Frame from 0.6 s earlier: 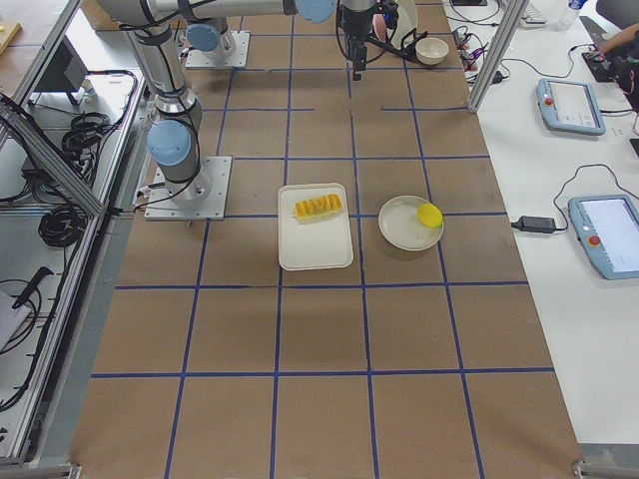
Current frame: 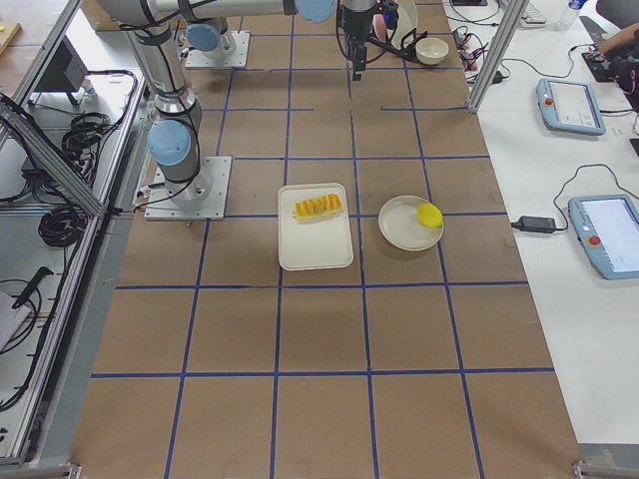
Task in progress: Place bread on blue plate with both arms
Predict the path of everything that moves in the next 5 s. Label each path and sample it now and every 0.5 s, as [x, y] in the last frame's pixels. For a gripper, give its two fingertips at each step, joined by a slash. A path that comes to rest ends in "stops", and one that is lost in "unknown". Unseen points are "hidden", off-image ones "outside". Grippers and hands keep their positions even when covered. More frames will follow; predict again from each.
ridged yellow bread: [318, 207] [318, 207] [318, 207] [318, 207] [317, 207] [316, 208] [317, 205] [324, 182] [332, 158] [334, 125] [337, 92]
blue plate: [361, 13] [361, 13] [361, 13] [361, 13] [361, 13] [361, 13] [361, 13] hidden hidden hidden [351, 58]
black robot gripper: [356, 81]/[356, 73] [354, 125]/[354, 117] [352, 169]/[351, 161] [345, 201]/[343, 192] [336, 213]/[333, 204] [331, 214]/[328, 204] [327, 211]/[325, 201] [334, 186]/[332, 177] [340, 160]/[338, 153] [342, 127]/[341, 120] [344, 94]/[343, 87]

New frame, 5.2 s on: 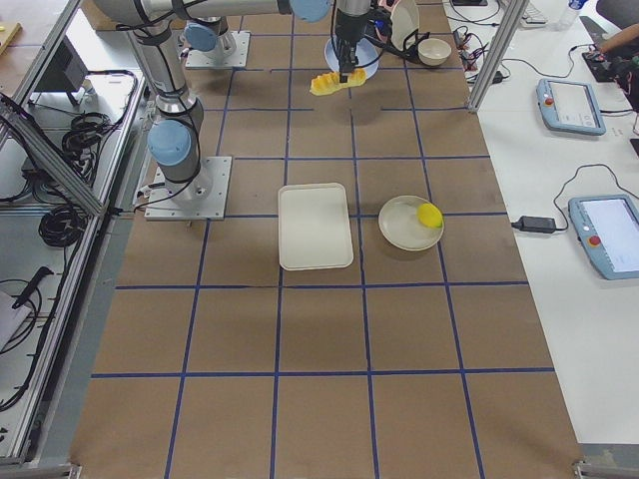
ridged yellow bread: [337, 81] [345, 84] [353, 86] [358, 90] [359, 94] [359, 97] [358, 98] [357, 100] stops
blue plate: [351, 58] [352, 76] [353, 94] [353, 103] stops
black robot gripper: [344, 83]/[343, 76] [352, 85]/[351, 78] [360, 88]/[359, 81] [364, 91]/[363, 84] [364, 95]/[363, 88] [364, 98]/[363, 91] [363, 99]/[362, 92] [367, 96]/[366, 89] [374, 88]/[374, 82] [382, 81]/[382, 74] [379, 79]/[379, 72]

